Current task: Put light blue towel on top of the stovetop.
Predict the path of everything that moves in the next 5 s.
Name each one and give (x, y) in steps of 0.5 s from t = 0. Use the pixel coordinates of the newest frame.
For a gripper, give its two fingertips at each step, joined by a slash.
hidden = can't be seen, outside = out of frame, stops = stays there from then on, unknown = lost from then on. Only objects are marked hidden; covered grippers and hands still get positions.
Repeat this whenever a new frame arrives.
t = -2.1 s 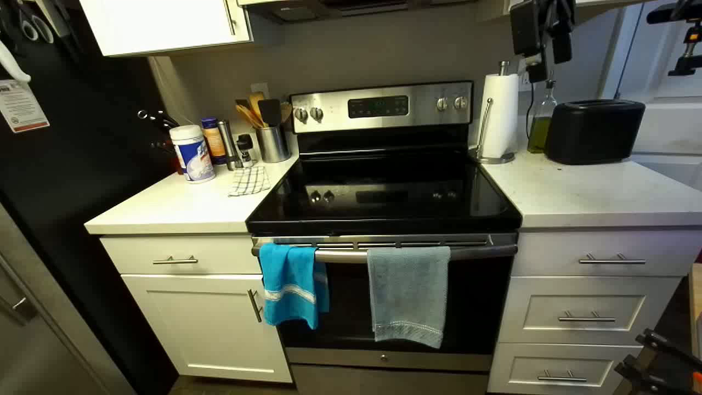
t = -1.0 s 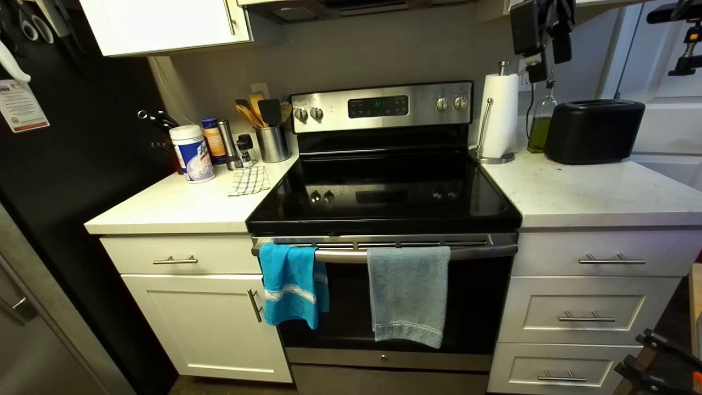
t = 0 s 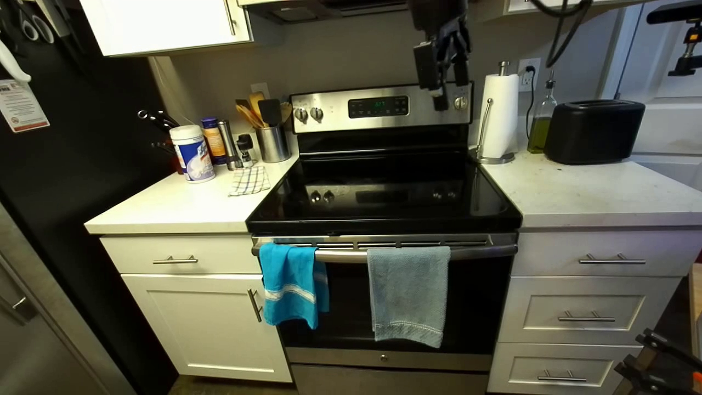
gripper: (466, 83)/(446, 106) (420, 126)/(405, 150) (412, 164)/(400, 190) (410, 191)/(399, 219) (394, 203)/(383, 230) (393, 203)/(381, 229) (379, 211)/(366, 237) (381, 230)/(372, 258) (386, 242)/(382, 273) stops

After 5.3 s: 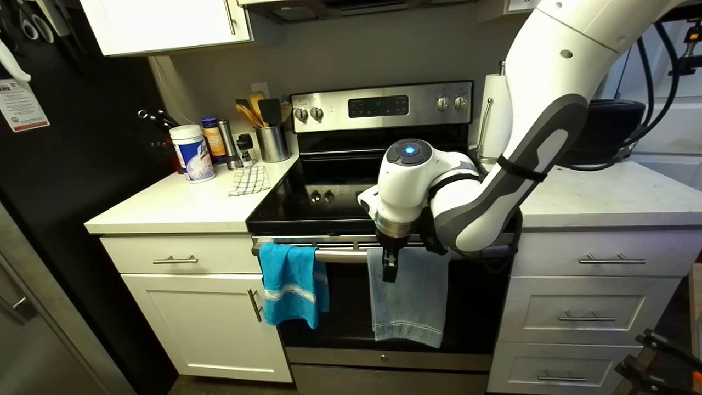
gripper: (387, 248)/(386, 279) (405, 247)/(406, 276) (413, 243)/(413, 272) (414, 241)/(414, 270) (410, 245)/(410, 274) (409, 249)/(409, 273) (411, 250)/(410, 261) (411, 249)/(411, 259) (418, 246)/(418, 256) (420, 235)/(418, 257) (414, 230)/(409, 256)

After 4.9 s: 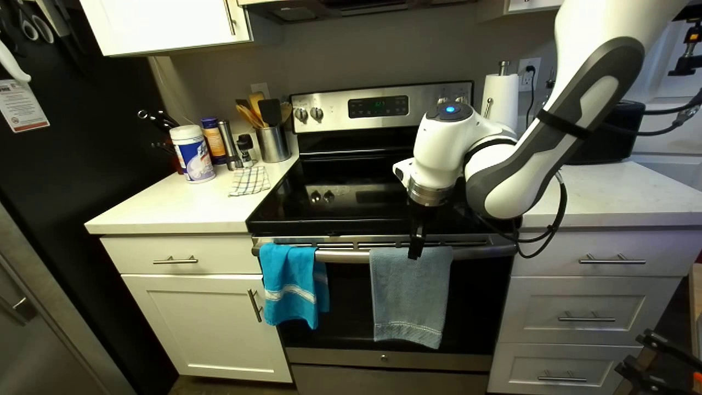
gripper: (417, 229)/(412, 256) (405, 234)/(400, 260) (403, 234)/(404, 260) (410, 240)/(414, 267) (413, 249)/(416, 269) (414, 251)/(416, 261) (415, 250)/(416, 260) (417, 233)/(418, 243) (419, 225)/(420, 245) (420, 231)/(420, 260) (417, 238)/(418, 266)

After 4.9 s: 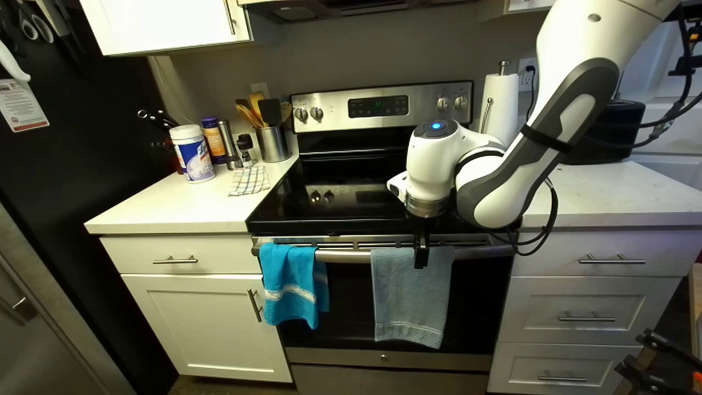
gripper: (417, 238)/(418, 266) (416, 242)/(417, 266) (415, 250)/(416, 260) (415, 252)/(415, 255) (418, 241)/(419, 258) (418, 242)/(418, 256) (415, 250)/(415, 251) (414, 249)/(414, 250) (413, 241)/(413, 253) (413, 239)/(414, 264) (415, 247)/(416, 265)

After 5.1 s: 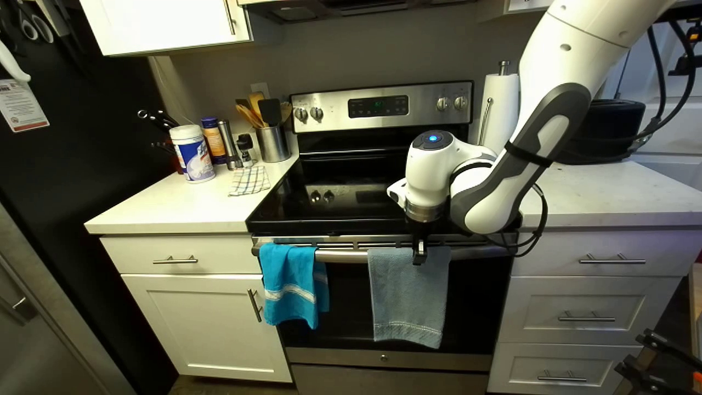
gripper: (416, 249)/(416, 263) (416, 250)/(416, 259) (418, 248)/(419, 257) (420, 242)/(421, 256) (419, 249)/(419, 250) (416, 245)/(416, 253) (411, 244)/(411, 256) (407, 251)/(407, 251) (407, 248)/(407, 261) (409, 249)/(409, 259) (406, 250)/(406, 253)

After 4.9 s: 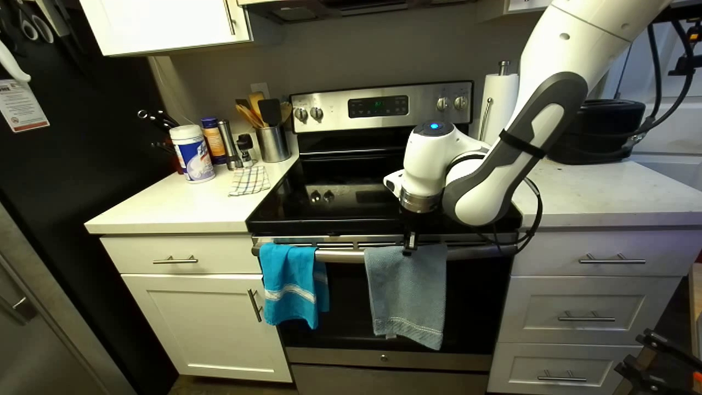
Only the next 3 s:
light blue towel: (407, 293) (413, 289) (434, 273) (443, 254) (443, 229) (445, 200) (446, 187)
gripper: (407, 249)/(406, 254) (411, 249)/(411, 250) (435, 222)/(435, 224) (442, 203)/(442, 204) (446, 174)/(446, 175) (449, 141)/(449, 142) (452, 128)/(451, 129)

